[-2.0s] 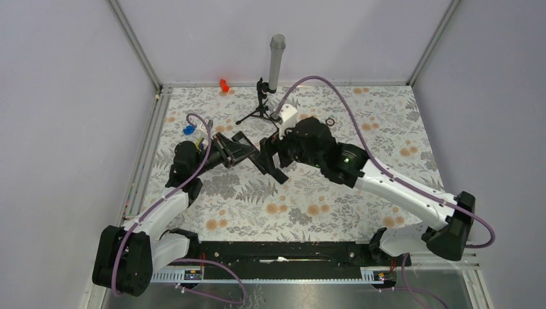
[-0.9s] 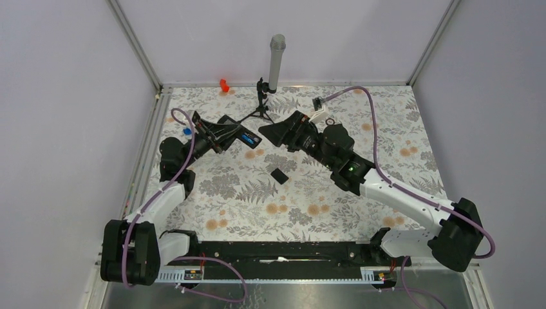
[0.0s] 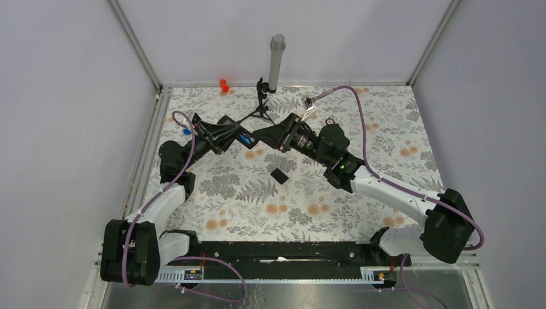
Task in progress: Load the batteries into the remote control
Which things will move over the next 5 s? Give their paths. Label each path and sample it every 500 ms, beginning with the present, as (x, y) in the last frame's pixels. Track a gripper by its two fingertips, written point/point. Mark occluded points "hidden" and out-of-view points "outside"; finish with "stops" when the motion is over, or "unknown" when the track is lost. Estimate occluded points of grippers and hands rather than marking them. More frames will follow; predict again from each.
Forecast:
black remote control: (238, 132) (238, 132) (237, 132) (236, 133) (236, 135) (236, 138) (236, 140) (235, 141) (216, 144) (211, 146) (213, 147)
blue battery: (247, 139) (246, 139) (246, 139) (245, 141) (245, 144) (247, 149) (247, 153) (245, 153) (227, 153) stops
robot's left gripper: (240, 127)/(238, 125) (240, 127)/(238, 125) (240, 127)/(238, 125) (239, 128)/(237, 126) (239, 131)/(237, 128) (239, 133)/(239, 131) (239, 135)/(240, 134) (239, 136)/(239, 134) (209, 137)/(211, 135) (211, 143)/(213, 141) (212, 143)/(214, 141)
robot's right gripper: (253, 132)/(256, 133) (251, 135)/(258, 136) (250, 137)/(255, 138) (249, 138)/(253, 139) (247, 139)/(250, 140) (254, 141)/(261, 143) (253, 153)/(257, 152) (253, 153)/(263, 149) (274, 171)/(291, 161) (279, 187)/(292, 175) (279, 184)/(288, 176)

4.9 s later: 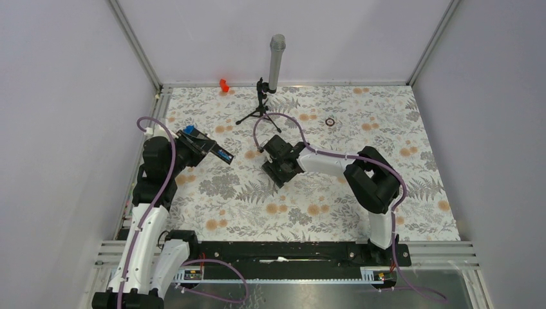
black remote control: (212, 147) (217, 148) (228, 150) (240, 151) stops
black battery cover: hidden hidden (270, 151) (258, 157) (254, 160) (253, 160) hidden hidden hidden hidden hidden
blue battery: (224, 156) (228, 157) (238, 160) (249, 162) (251, 161) hidden hidden hidden hidden hidden hidden
robot's left gripper: (212, 143)/(214, 141) (214, 143)/(216, 142) (229, 146)/(230, 144) (243, 146)/(245, 145) (243, 143)/(244, 143) (243, 143)/(244, 142) (243, 144)/(244, 144) stops
robot's right gripper: (279, 184)/(289, 175) (280, 183)/(287, 176) (273, 162)/(280, 154) (261, 170)/(267, 161) (256, 167)/(262, 158) (254, 168)/(260, 159) (252, 168)/(259, 160) stops

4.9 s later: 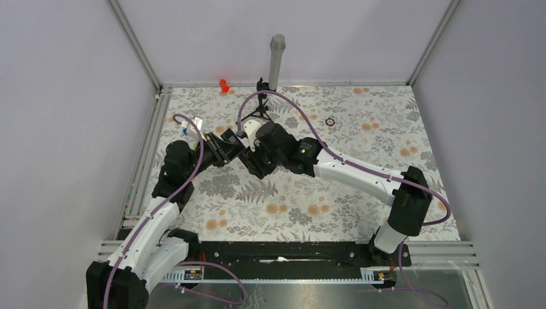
black remote control: (240, 151) (241, 153) (242, 155) (241, 157) (241, 158) (244, 154) (243, 149) (238, 144) (235, 141) (228, 135) (236, 141)
black battery cover: hidden hidden hidden hidden (249, 172) (254, 167) (254, 160) (251, 153) (248, 149) (243, 141) (250, 149)
robot's left gripper: (243, 147)/(245, 146) (246, 150)/(247, 149) (249, 154)/(250, 153) (248, 154)/(249, 152) (247, 153)/(248, 151) (246, 151)/(247, 149) (245, 144)/(245, 142) (241, 139)/(241, 137) (238, 137)/(237, 135) (233, 131)/(232, 128) (237, 136)/(236, 133)
robot's right gripper: (250, 171)/(257, 163) (251, 174)/(259, 165) (251, 176)/(260, 167) (248, 176)/(259, 165) (242, 177)/(258, 161) (252, 159)/(269, 151) (253, 154)/(264, 157) (247, 147)/(253, 149) (240, 141)/(243, 142) (234, 133)/(235, 133) (241, 138)/(242, 138)

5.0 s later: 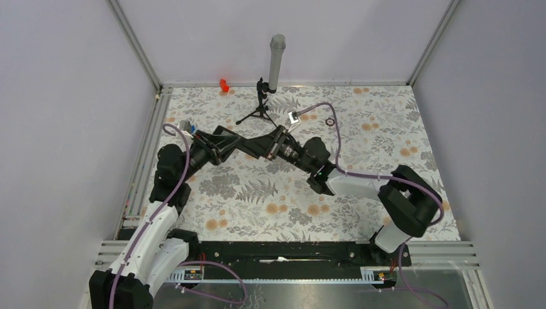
black remote control: (237, 142) (240, 146) (240, 148) (243, 149) (241, 150) (242, 152) (242, 149) (249, 150) (299, 157) (316, 162) (318, 163)
black battery cover: (251, 150) (252, 158) (251, 162) (254, 165) (252, 166) (252, 169) (253, 166) (253, 165) hidden hidden hidden
robot's left gripper: (239, 138)/(239, 136) (244, 142)/(244, 141) (244, 142)/(244, 142) (246, 143)/(246, 143) (245, 146)/(245, 146) (246, 149)/(246, 149) (246, 146)/(247, 146) (238, 147)/(247, 145) (206, 155)/(226, 146) (201, 159)/(223, 152) (203, 162)/(224, 155)
robot's right gripper: (244, 141)/(245, 141) (256, 154)/(262, 149) (249, 161)/(251, 158) (243, 159)/(243, 158) (250, 166)/(248, 161) (249, 164)/(247, 161) (246, 162)/(245, 160) (246, 158)/(246, 157) (291, 161)/(293, 161) (322, 168)/(324, 167) (307, 169)/(324, 162)

